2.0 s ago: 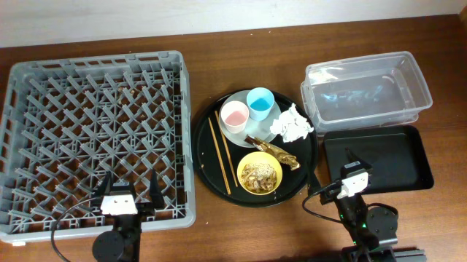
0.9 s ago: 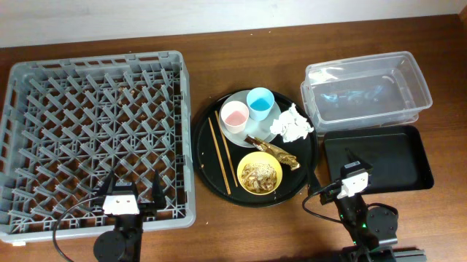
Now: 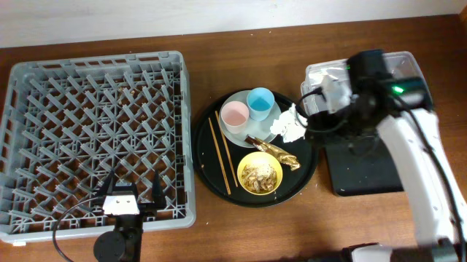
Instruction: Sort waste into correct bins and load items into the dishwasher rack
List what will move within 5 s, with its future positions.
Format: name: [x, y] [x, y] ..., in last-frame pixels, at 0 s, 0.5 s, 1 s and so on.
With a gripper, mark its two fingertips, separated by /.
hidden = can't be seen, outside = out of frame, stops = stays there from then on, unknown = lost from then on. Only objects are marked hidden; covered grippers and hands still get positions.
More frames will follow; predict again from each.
blue cup: [260, 103] [260, 103] [260, 103] [260, 103] [260, 103] [261, 103] [261, 103] [262, 103] [265, 104] [269, 106] [269, 106]
yellow bowl: [260, 173] [260, 173] [239, 179] [239, 179] [239, 179] [239, 179] [239, 179] [239, 179] [235, 177] [231, 175] [231, 175]
gold wrapper: [274, 151] [274, 151] [274, 151] [274, 152] [274, 152] [274, 154] [271, 158] [268, 163] [271, 167] [275, 170] [275, 170]
crumpled white napkin: [291, 124] [291, 124] [291, 124] hidden hidden hidden hidden hidden hidden [292, 153] [290, 156]
food scraps: [259, 178] [259, 178] [238, 183] [238, 183] [238, 183] [238, 183] [238, 183] [237, 183] [234, 181] stops
wooden chopstick: [219, 156] [219, 156] [215, 151] [215, 151] [215, 151] [215, 151] [215, 150] [215, 150] [216, 147] stops
robot's right gripper: [304, 140]/[325, 135] [290, 163]/[290, 163] [269, 177]/[275, 173] [268, 160]/[293, 138] [278, 138]/[304, 121] [284, 143]/[289, 140] [275, 154]/[289, 144] [271, 171]/[292, 153] [282, 167]/[290, 160] [280, 172]/[299, 157] [264, 170]/[286, 147]

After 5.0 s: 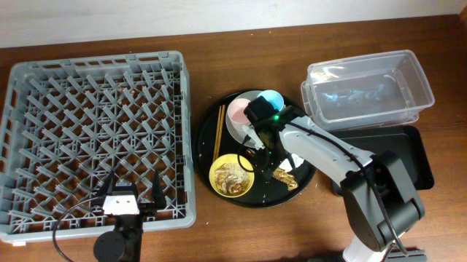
yellow bowl: [231, 175] [232, 176] [233, 177] [233, 177] [233, 177] [233, 177] [238, 174] [258, 164] [259, 164] [266, 165] [327, 148]
gold wrapper: [275, 170] [274, 172] [281, 132] [332, 104] [334, 95] stops
crumpled white napkin: [290, 156] [286, 161] [292, 131] [347, 98] [354, 97] stops
food scraps: [231, 179] [231, 180] [233, 180] [233, 180] [233, 180] [233, 180] hidden hidden hidden hidden [341, 149]
robot's right gripper: [264, 170]/[286, 147] [264, 176]/[278, 161] [279, 132]/[280, 131] [338, 83]/[351, 87] [289, 104]/[301, 106] [206, 184]/[220, 176] [211, 188]/[218, 183] [238, 176]/[245, 173] [232, 179]/[240, 175] [245, 182]/[245, 182] [302, 144]/[303, 144]

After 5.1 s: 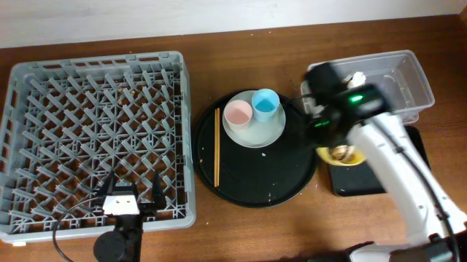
yellow bowl: [341, 143] [374, 144] [375, 148] [383, 140] [380, 134] [377, 129] [287, 151] [254, 170] stops
food scraps: [341, 149] [376, 148] [378, 161] [376, 169] [379, 169] stops
robot's left gripper: [114, 172]/[155, 170] [114, 172]/[155, 170] [114, 172]/[155, 170] [114, 172]/[155, 170] [114, 172]/[155, 170] [114, 172]/[155, 170] [115, 172]/[155, 170] [115, 172]/[155, 170] [115, 172]/[155, 170] [118, 165]/[159, 167] [122, 128]/[165, 134]
robot's right gripper: [320, 138]/[321, 138] [363, 134]/[363, 134] [377, 142]/[377, 142] [396, 139]/[396, 139] [404, 137]/[404, 137] [390, 120]/[390, 120] [256, 165]/[256, 165] [241, 174]/[249, 171] [208, 134]/[224, 125] [223, 140]/[243, 124] [233, 113]/[250, 101]

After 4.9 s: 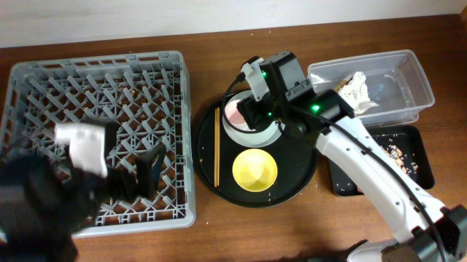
pink cup: [238, 116] [238, 116] hidden hidden hidden [239, 95] [227, 97] [211, 99] [198, 103] [202, 111] [142, 67]
robot's left gripper: [117, 136]/[162, 146] [141, 131]/[168, 127] [141, 133]/[166, 129] [141, 133]/[166, 130] [141, 134]/[167, 130] [185, 117]/[200, 131] [195, 101]/[199, 123] [195, 105]/[198, 122] [194, 109]/[198, 120] [195, 109]/[199, 120] [129, 75]/[145, 74]
robot's right gripper: [238, 110]/[258, 96] [219, 126]/[232, 117] [221, 126]/[230, 119] [226, 130]/[232, 125] [225, 123]/[225, 123] [248, 97]/[248, 97] [217, 124]/[217, 124] [204, 112]/[204, 112] [226, 93]/[229, 83] [216, 130]/[217, 129] [271, 124]/[272, 124]

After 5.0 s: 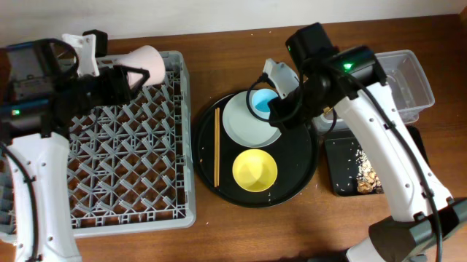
pink cup: [142, 67] [163, 78] [167, 87] [169, 92] stops
blue cup: [265, 105] [265, 105] [265, 105] [261, 106] [252, 110] [243, 114] [211, 112] [167, 93] [139, 98] [142, 113] [145, 116]
robot's left gripper: [129, 75]/[145, 74] [151, 84]/[167, 79] [138, 98]/[169, 86] [133, 143]/[168, 129] [135, 142]/[169, 128] [192, 113]/[202, 124] [221, 118]/[221, 136] [181, 111]/[196, 119] [129, 109]/[150, 101] [127, 113]/[149, 106] [130, 104]/[149, 96]
robot's right gripper: [271, 124]/[272, 124] [280, 155]/[280, 154] [255, 118]/[287, 104] [248, 104]/[258, 100] [258, 110]/[258, 110] [262, 115]/[262, 115] [232, 133]/[232, 133] [273, 110]/[290, 97] [284, 126]/[307, 115] [284, 127]/[307, 116] [284, 127]/[312, 114]

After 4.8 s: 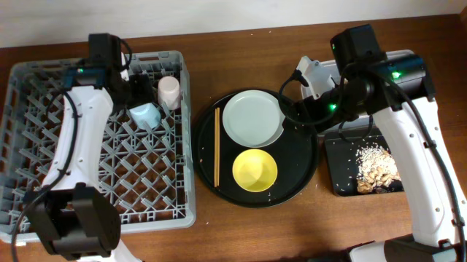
wooden chopstick: [215, 148] [215, 148] [215, 148] [215, 148] [215, 148] [215, 148] [211, 144] [200, 135] [174, 146] stops
robot's left gripper: [121, 105]/[149, 95] [172, 121]/[185, 119] [208, 126]/[220, 127] [215, 140]/[220, 140] [216, 139]/[222, 139] [214, 146]/[216, 146] [216, 147]/[216, 147] [199, 126]/[199, 126] [173, 139]/[173, 139] [172, 138]/[172, 138] [167, 139]/[171, 139]

